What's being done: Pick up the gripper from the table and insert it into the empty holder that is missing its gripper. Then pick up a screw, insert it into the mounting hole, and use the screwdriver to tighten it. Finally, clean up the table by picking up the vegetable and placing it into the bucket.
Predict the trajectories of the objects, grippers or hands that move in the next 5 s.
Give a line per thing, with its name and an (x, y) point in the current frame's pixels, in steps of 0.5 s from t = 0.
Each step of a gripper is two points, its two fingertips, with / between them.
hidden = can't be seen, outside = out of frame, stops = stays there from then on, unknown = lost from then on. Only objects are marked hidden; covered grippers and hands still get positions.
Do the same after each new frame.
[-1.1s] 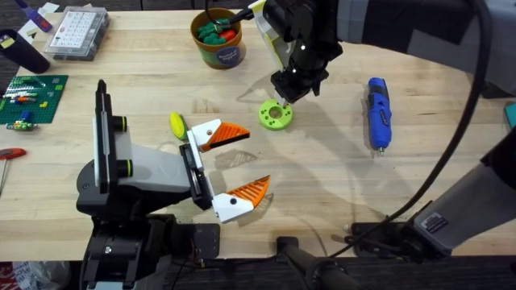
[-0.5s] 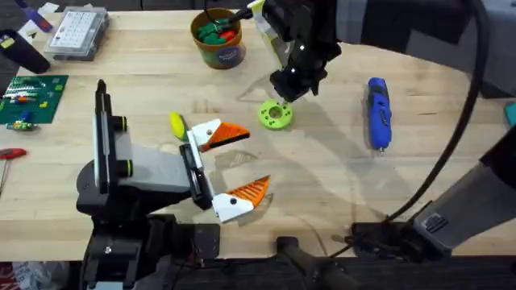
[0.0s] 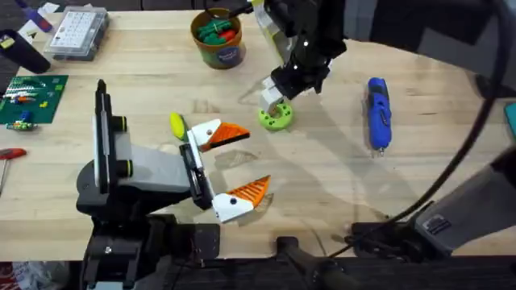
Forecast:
robot's right gripper: (272, 107)/(301, 89) (273, 104)/(304, 85) (271, 101)/(295, 89) (275, 97)/(296, 88) (280, 104)/(298, 96) (278, 105)/(294, 98) (275, 104)/(287, 99) (275, 108)/(286, 103) (275, 104)/(284, 100) (277, 103)/(283, 100) (280, 101)/(280, 101)

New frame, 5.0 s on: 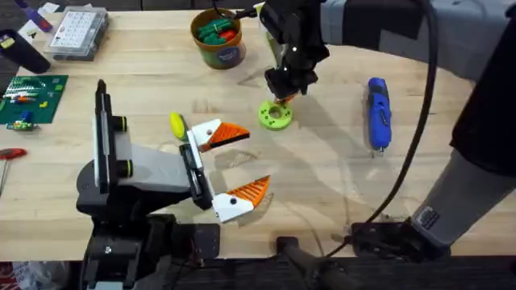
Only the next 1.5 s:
small black screw: (281, 102) (281, 102) (285, 89) (291, 73)
robot's right gripper: (280, 101)/(280, 101) (280, 101)/(280, 101) (285, 87)/(285, 87) (299, 67)/(299, 67)

